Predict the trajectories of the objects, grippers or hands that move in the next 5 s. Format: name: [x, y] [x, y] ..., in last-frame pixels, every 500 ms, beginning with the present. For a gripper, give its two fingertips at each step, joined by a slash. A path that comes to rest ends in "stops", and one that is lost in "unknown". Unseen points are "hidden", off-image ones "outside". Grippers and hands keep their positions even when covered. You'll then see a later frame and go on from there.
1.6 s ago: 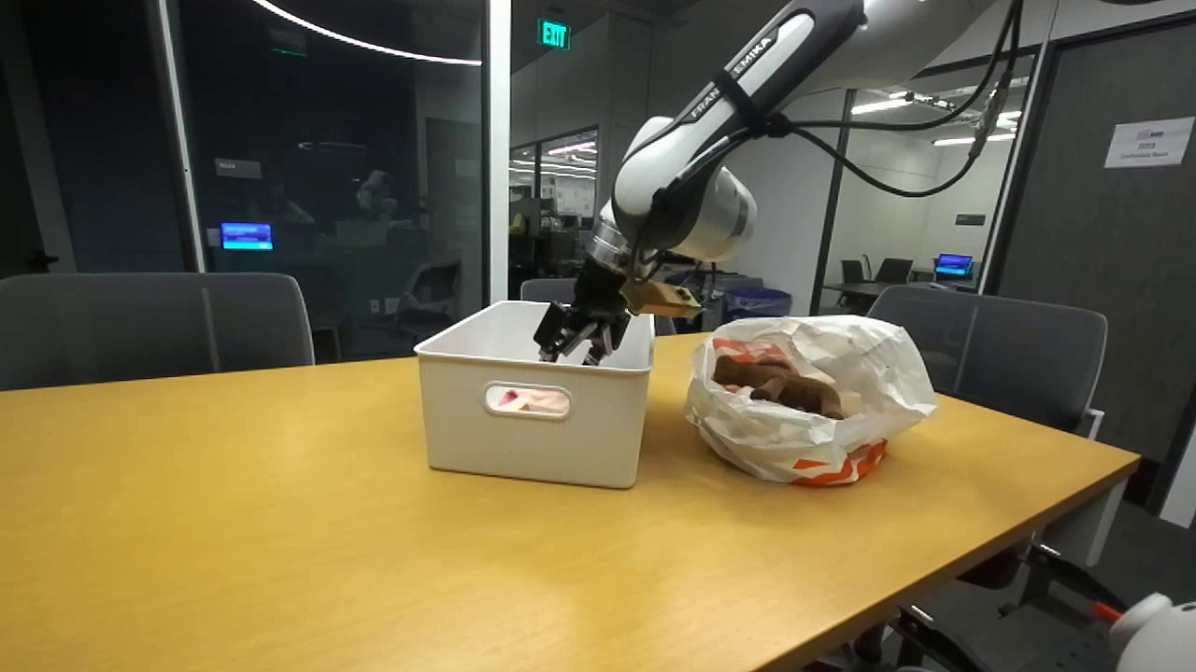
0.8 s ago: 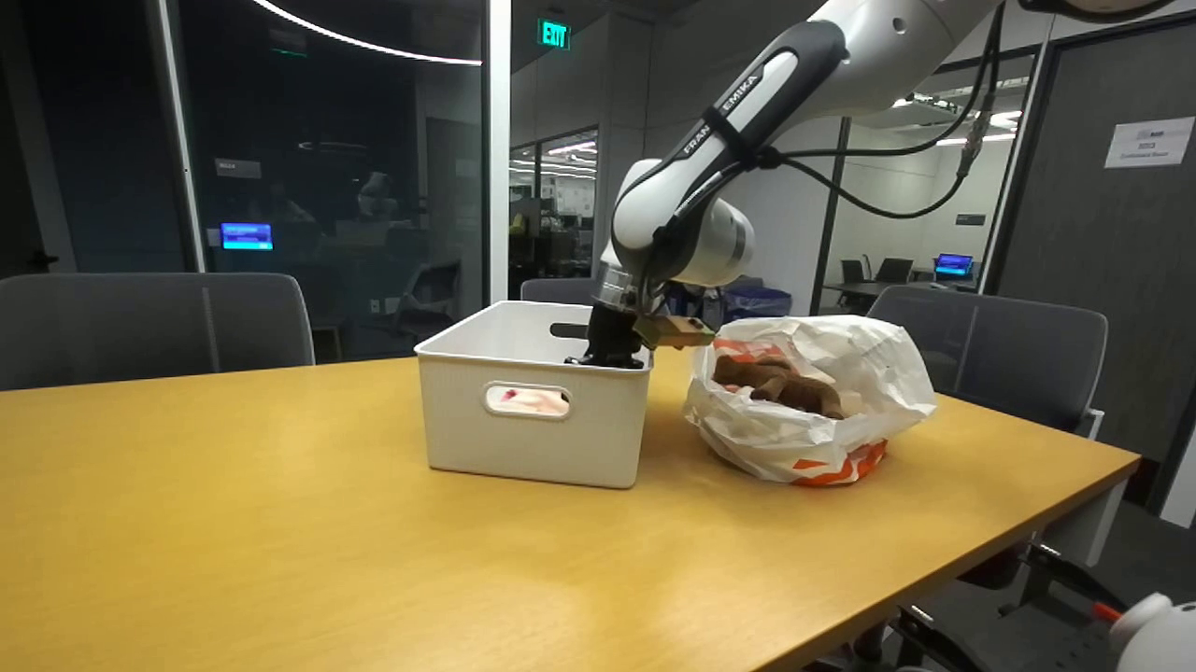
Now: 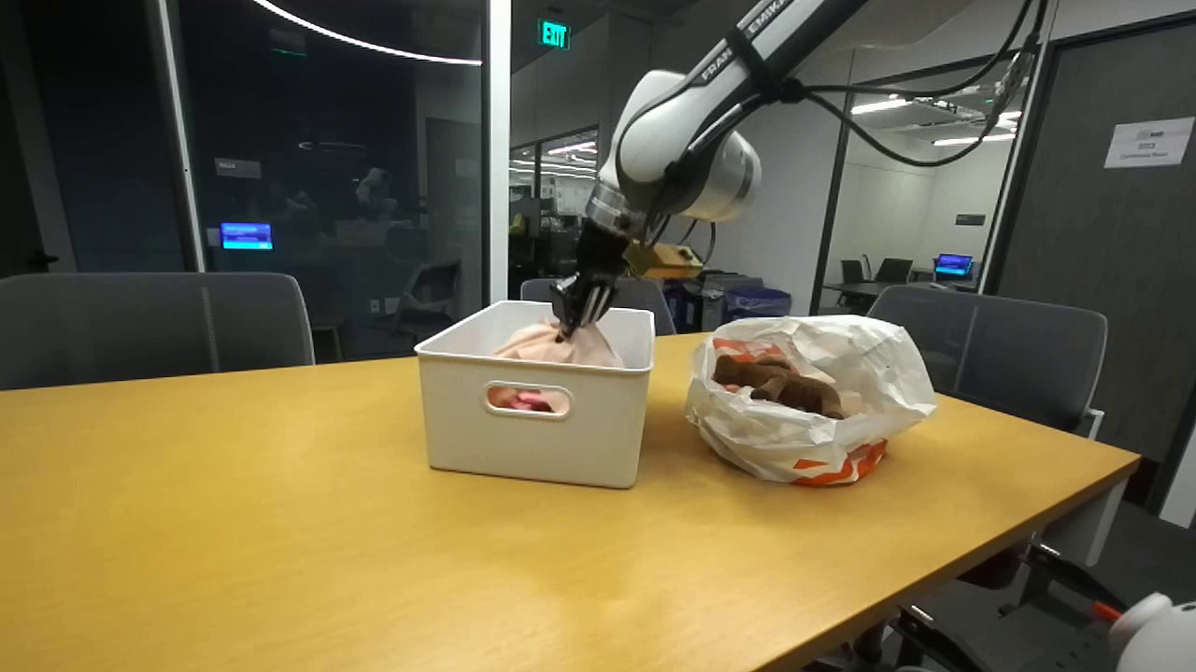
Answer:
peach garment: [557, 366] [605, 258] [653, 151] [748, 202] [825, 278] [839, 335] [818, 359] [797, 365] [787, 372] [773, 372] [763, 382]
white and orange plastic bag: [807, 399] [807, 399] [807, 399] [807, 399] [807, 399] [807, 399] [806, 399] [802, 397] [796, 393] [787, 386] [785, 386]
gripper: [567, 345]/[563, 346] [592, 188]/[588, 189] [662, 99]/[657, 99] [760, 164]/[754, 165] [831, 233]/[825, 235] [854, 312]/[848, 314] [828, 328]/[823, 331] [794, 342]/[790, 345] [790, 373]/[787, 375] [779, 356]/[776, 359] [762, 393]/[759, 395]

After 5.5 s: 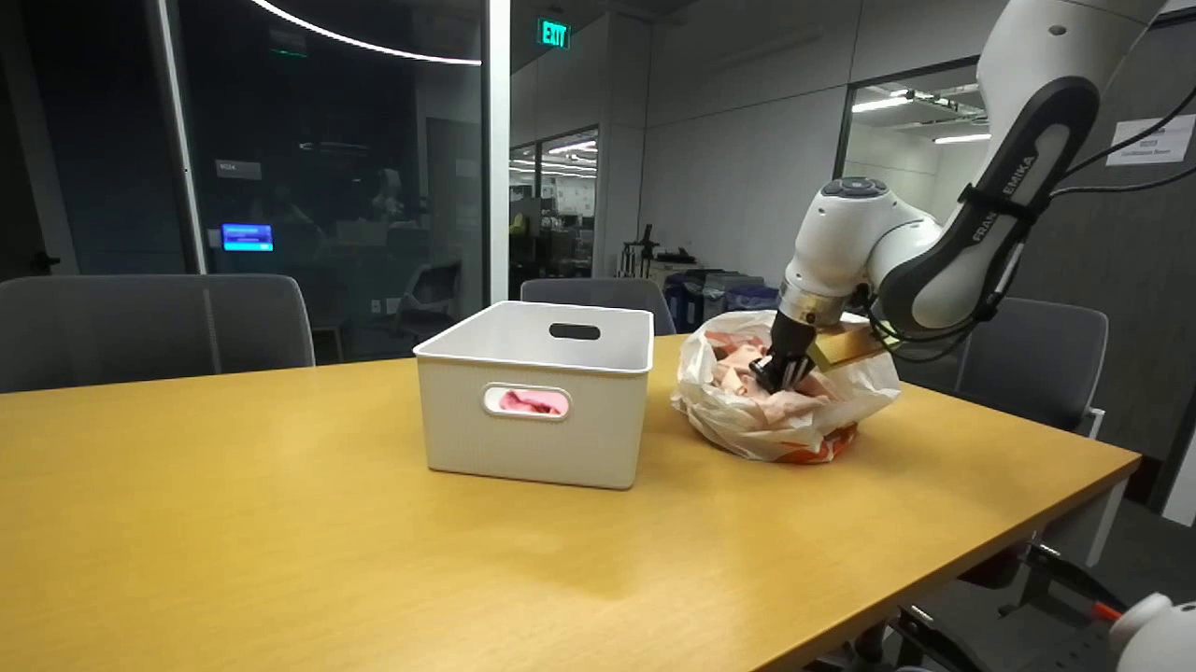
gripper: [772, 402]/[769, 403] [778, 423]/[774, 424] [789, 412]/[768, 420] [776, 359]/[736, 377] [747, 297]/[705, 314] [648, 287]/[606, 295] [588, 339]/[547, 347] [588, 341]/[548, 351] [598, 337]/[562, 352] [588, 368]/[555, 387] [590, 389]/[560, 410]

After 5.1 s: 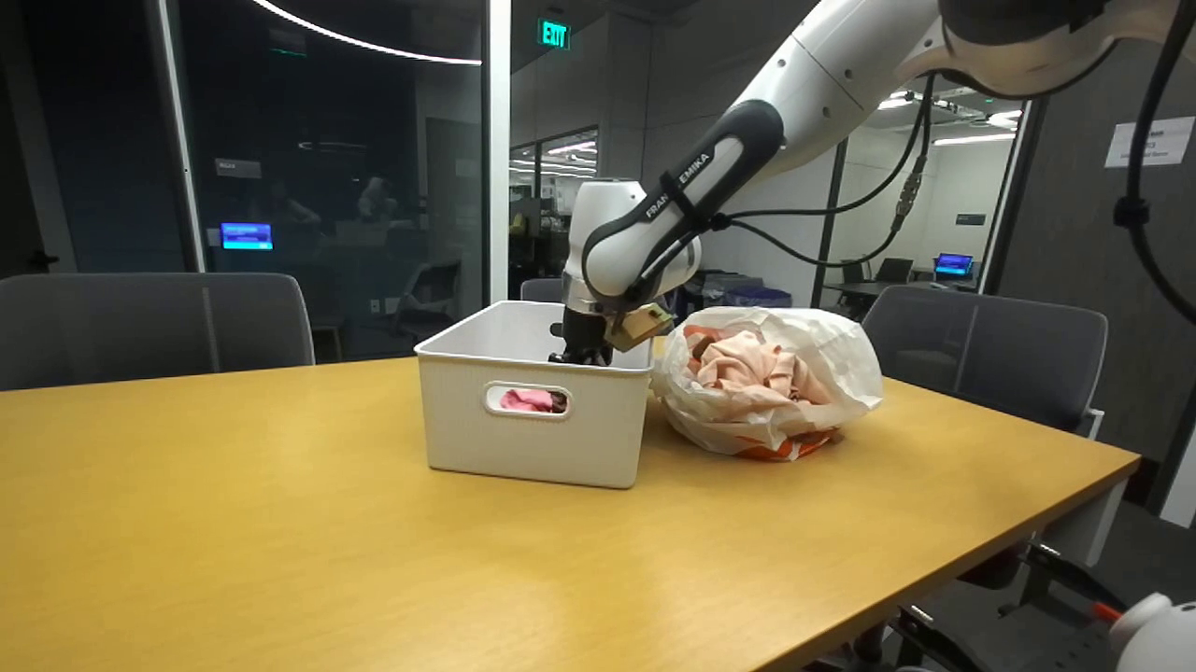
pink garment with orange print: [538, 414] [538, 414] [538, 411] [540, 379] [553, 286] [581, 196] [631, 222] [682, 255] [722, 316] [730, 449] [734, 486]
gripper: [590, 391]/[560, 412] [584, 401]/[564, 415] [573, 406]/[571, 408] [557, 361]/[555, 362] [562, 247]/[559, 249] [595, 150]/[591, 152] [646, 115]/[643, 116] [705, 145]/[701, 146] [736, 246]/[730, 247] [743, 354]/[733, 355] [740, 384]/[690, 383]

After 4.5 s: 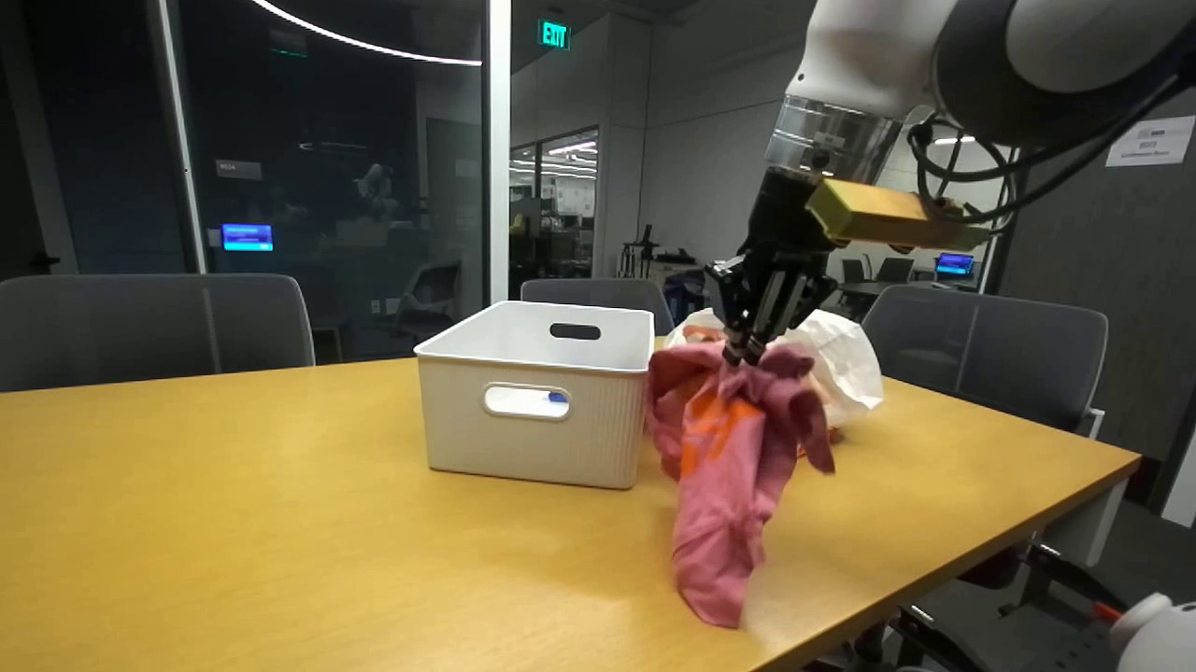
pink garment with orange print: [731, 457] [735, 488] [739, 518] [741, 531] [743, 531] [745, 532] [749, 523] [749, 522] [740, 510] [734, 482] [736, 440]
gripper: [744, 359]/[731, 360] [740, 384]/[690, 383] [760, 389]/[693, 390] [782, 423]/[717, 432] [775, 473]/[711, 486] [762, 507]/[704, 527] [771, 512]/[736, 552] [766, 531]/[732, 572] [743, 543]/[721, 562] [718, 495]/[714, 497] [730, 412]/[728, 413]

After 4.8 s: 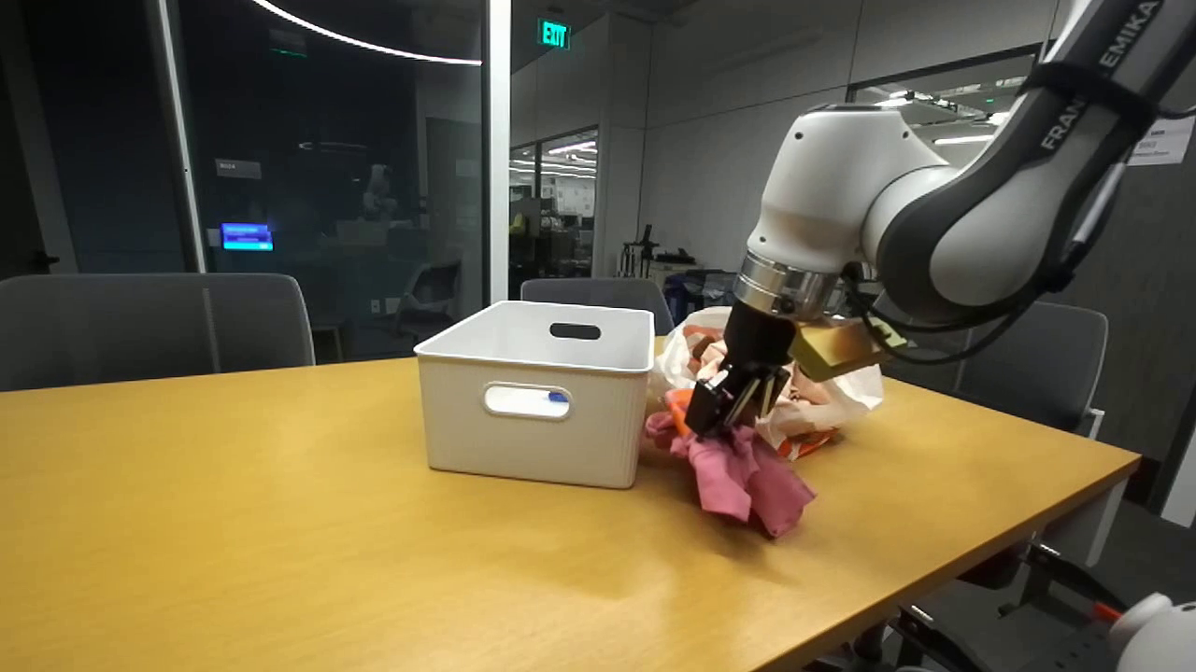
pink garment with orange print: [731, 465] [745, 402] [759, 340] [776, 322] [772, 338] [770, 360] [763, 376] [756, 374] [762, 376] [771, 382] [770, 382]
gripper: [720, 444]/[718, 445] [734, 350]/[732, 351] [752, 295]/[749, 296] [774, 295]/[771, 295] [766, 304]/[764, 305] [771, 347]/[769, 349] [754, 364]/[752, 366] [743, 374]/[741, 375] [755, 370]/[753, 372] [759, 388]/[757, 390] [762, 390]/[758, 394]

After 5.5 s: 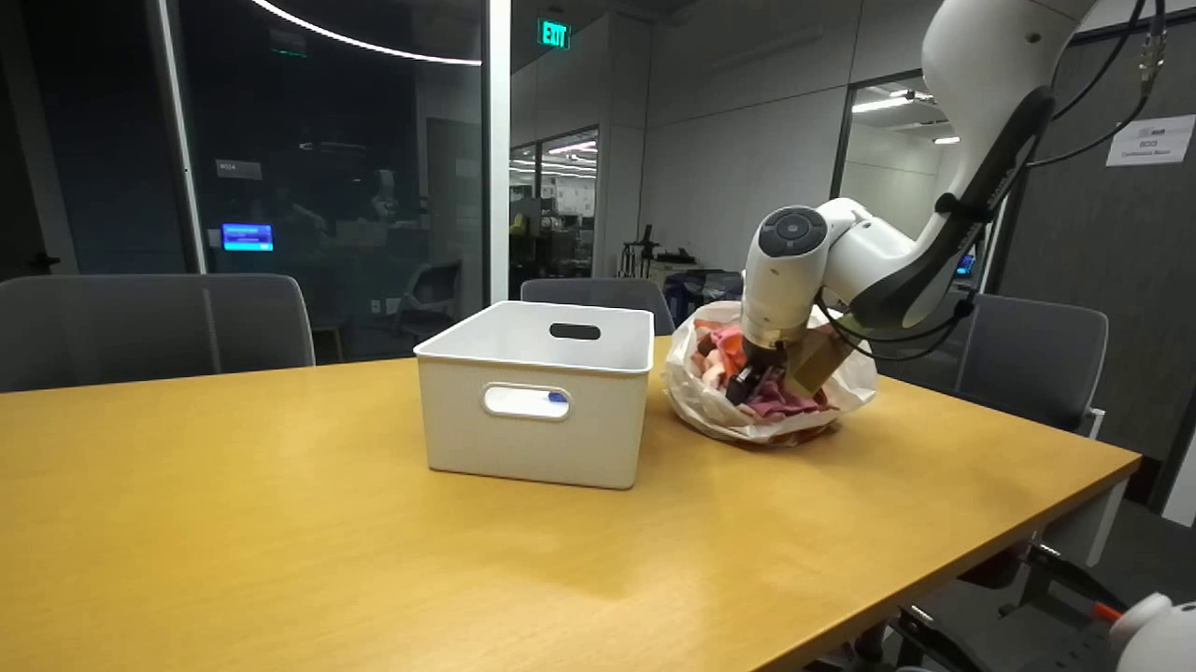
pink garment with orange print: [768, 381] [766, 377] [768, 373] [767, 374] [767, 375] [766, 375] [764, 375] [762, 376] [766, 374] [773, 366] [781, 355]
gripper: [767, 375]/[747, 398] [772, 349]/[739, 383] [760, 326]/[720, 353] [740, 338]/[696, 352] [737, 349]/[696, 366] [727, 400]/[688, 421] [717, 409]/[682, 438] [697, 415]/[682, 429] [712, 423]/[711, 425] [741, 409]/[738, 411] [736, 294]/[733, 297]

